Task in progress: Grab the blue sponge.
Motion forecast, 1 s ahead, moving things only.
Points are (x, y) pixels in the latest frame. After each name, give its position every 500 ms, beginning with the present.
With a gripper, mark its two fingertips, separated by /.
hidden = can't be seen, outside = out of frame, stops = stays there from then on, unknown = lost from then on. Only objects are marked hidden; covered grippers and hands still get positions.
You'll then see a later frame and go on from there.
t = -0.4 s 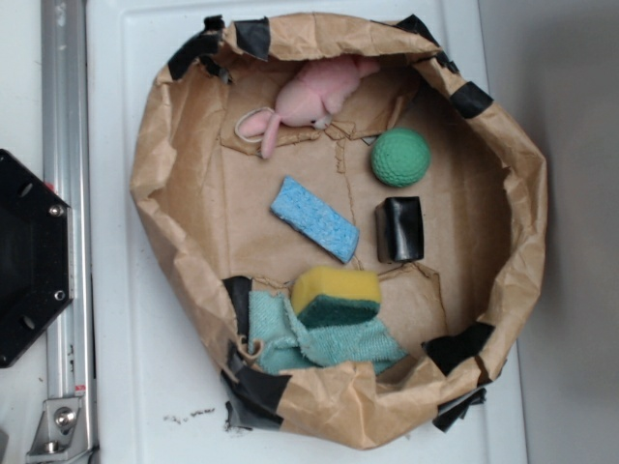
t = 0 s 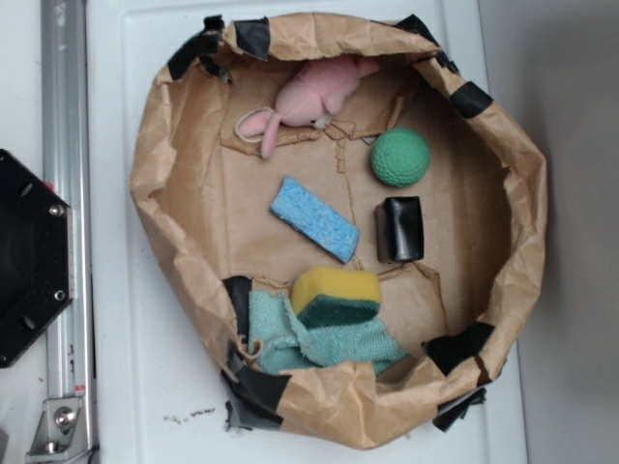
black robot gripper: outside (215, 127)/(199, 303) (298, 161)/(266, 263)

